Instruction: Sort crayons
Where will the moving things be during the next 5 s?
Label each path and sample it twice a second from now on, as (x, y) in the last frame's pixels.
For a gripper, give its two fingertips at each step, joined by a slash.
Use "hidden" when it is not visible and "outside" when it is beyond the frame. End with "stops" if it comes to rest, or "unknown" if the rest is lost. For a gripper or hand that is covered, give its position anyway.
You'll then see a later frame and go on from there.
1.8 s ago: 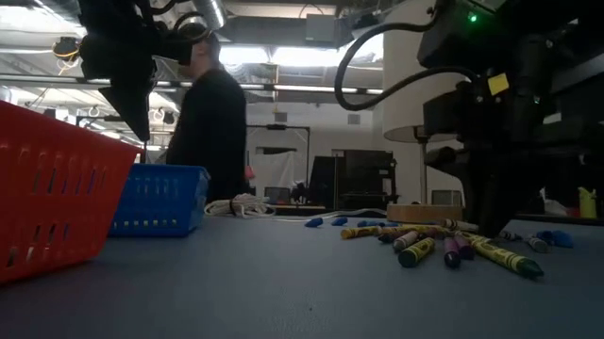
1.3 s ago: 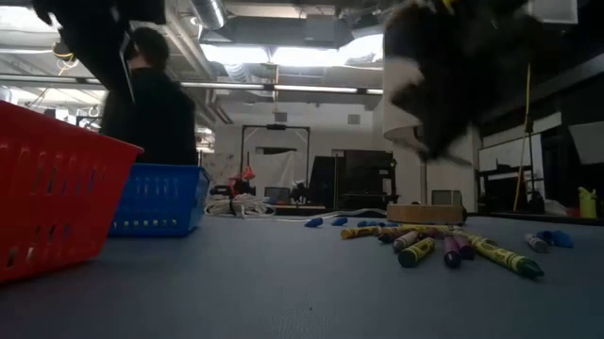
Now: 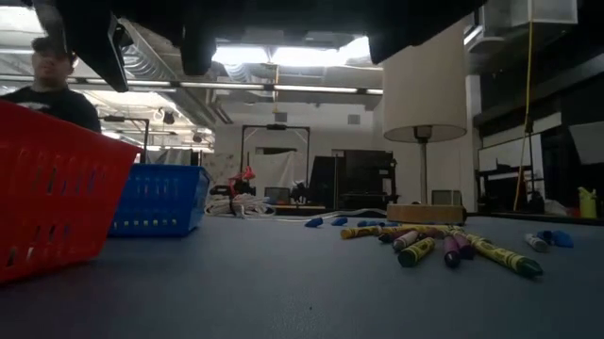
orange crayon: (374, 232) (374, 232) (374, 232) (374, 232) (374, 232) (374, 232) (374, 232) (374, 232) (369, 232) (360, 228) (327, 169)
green crayon with yellow wrapper: (464, 236) (464, 236) (464, 236) (464, 236) (464, 236) (464, 236) (464, 236) (464, 236) (464, 236) (485, 240) (511, 243)
robot's left gripper: (128, 93)/(124, 90) (134, 89)/(131, 86) (193, 42)/(193, 32) (314, 31)/(318, 20) (385, 60)/(390, 48) (402, 92)/(415, 79) (367, 173)/(384, 168) (352, 234)/(369, 235) (350, 238)/(358, 238) (351, 234)/(352, 234) (334, 173)/(335, 173)
robot's right gripper: outside outside outside outside (477, 63)/(458, 71) (463, 88)/(448, 93) stops

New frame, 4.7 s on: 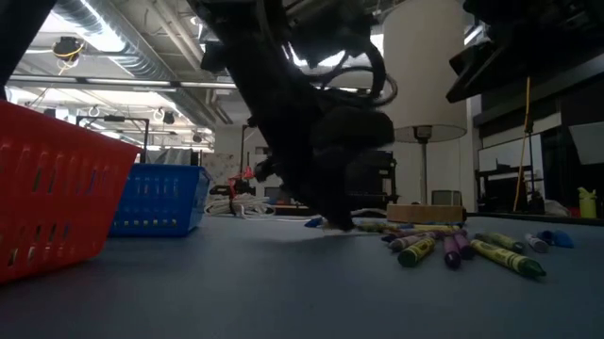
orange crayon: (357, 225) (307, 132) hidden hidden hidden hidden hidden hidden hidden hidden hidden
pale gray crayon: (447, 234) (455, 234) (455, 234) (455, 234) (455, 234) (455, 234) (452, 234) (438, 225) (419, 186) (363, 96) hidden
green crayon with yellow wrapper: (499, 242) (518, 244) stops
robot's left gripper: (347, 224)/(347, 224) (302, 129)/(302, 129) (145, 110)/(145, 110) (151, 110)/(157, 108) (152, 109)/(162, 107) (153, 109)/(164, 107) (156, 109)/(167, 106) (157, 108)/(167, 106) (149, 64)/(153, 57) outside outside
robot's right gripper: (464, 88)/(449, 94) (466, 90)/(450, 96) (471, 95)/(455, 101) (514, 78)/(486, 91) (471, 159)/(454, 158) (488, 219)/(466, 212) (487, 240)/(466, 236) (473, 237)/(466, 236) (454, 211)/(452, 211) (356, 75)/(355, 77) outside

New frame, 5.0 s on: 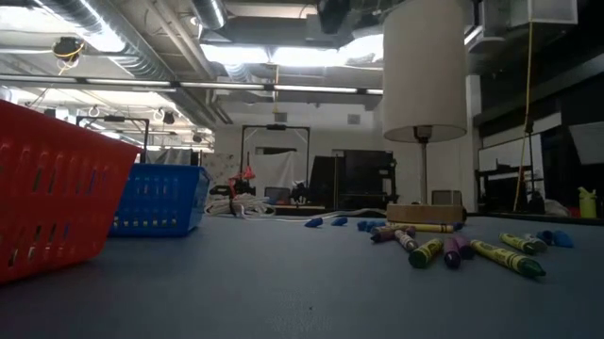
green crayon: hidden hidden hidden hidden hidden hidden hidden hidden (545, 234) (379, 119) hidden
robot's right gripper: outside outside outside outside outside outside outside outside outside (369, 91)/(365, 94) outside

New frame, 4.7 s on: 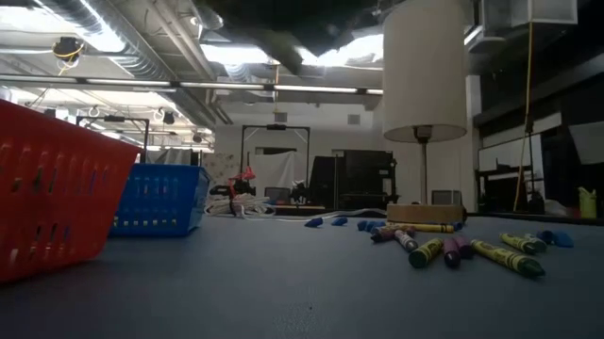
green crayon: (268, 42) hidden hidden hidden hidden hidden hidden hidden (33, 60) hidden hidden
robot's left gripper: outside outside outside outside outside outside outside outside (40, 26)/(39, 25) (36, 122)/(36, 122) (32, 133)/(36, 134)
robot's right gripper: (230, 11)/(230, 16) outside outside outside outside outside outside outside (258, 100)/(255, 108) (349, 154)/(333, 158) (503, 167)/(453, 171)

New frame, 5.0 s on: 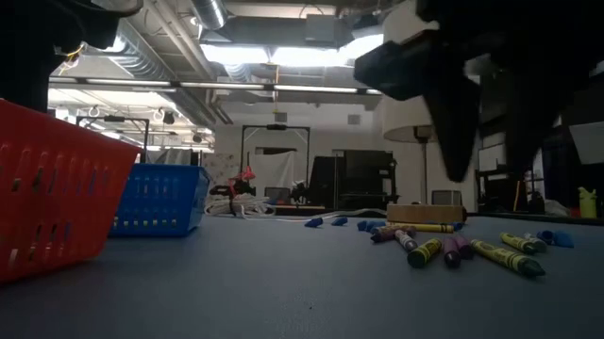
green crayon: (507, 258) (512, 258) (520, 259) (524, 246) (476, 186) hidden hidden hidden hidden hidden hidden
robot's left gripper: (32, 133)/(36, 134) (36, 133)/(41, 134) (38, 133)/(43, 134) (65, 128)/(68, 121) (109, 83)/(102, 64) outside outside outside outside outside outside
robot's right gripper: (503, 167)/(453, 171) (550, 238)/(487, 229) (537, 268)/(502, 261) (529, 265)/(512, 262) (432, 133)/(425, 133) outside outside outside outside outside outside

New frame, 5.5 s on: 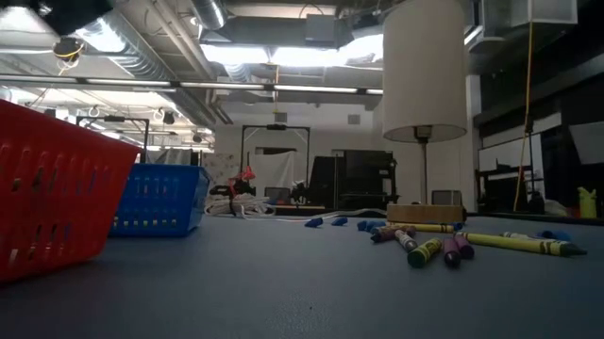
gray crayon: (532, 240) (532, 240) (532, 240) (532, 240) (532, 240) (532, 240) (530, 240) (528, 240) (528, 240) (553, 242) (555, 242)
robot's left gripper: (82, 12)/(82, 12) (46, 118)/(46, 118) (30, 122)/(29, 122) (35, 123)/(33, 122) stops
robot's right gripper: outside (376, 104)/(360, 107) (463, 136)/(445, 135) (501, 135)/(480, 130) (544, 136)/(535, 134) (535, 204)/(546, 212) (508, 230)/(522, 236) (499, 227)/(512, 233) (508, 216)/(520, 219) (509, 243)/(521, 242) (507, 245)/(519, 244)

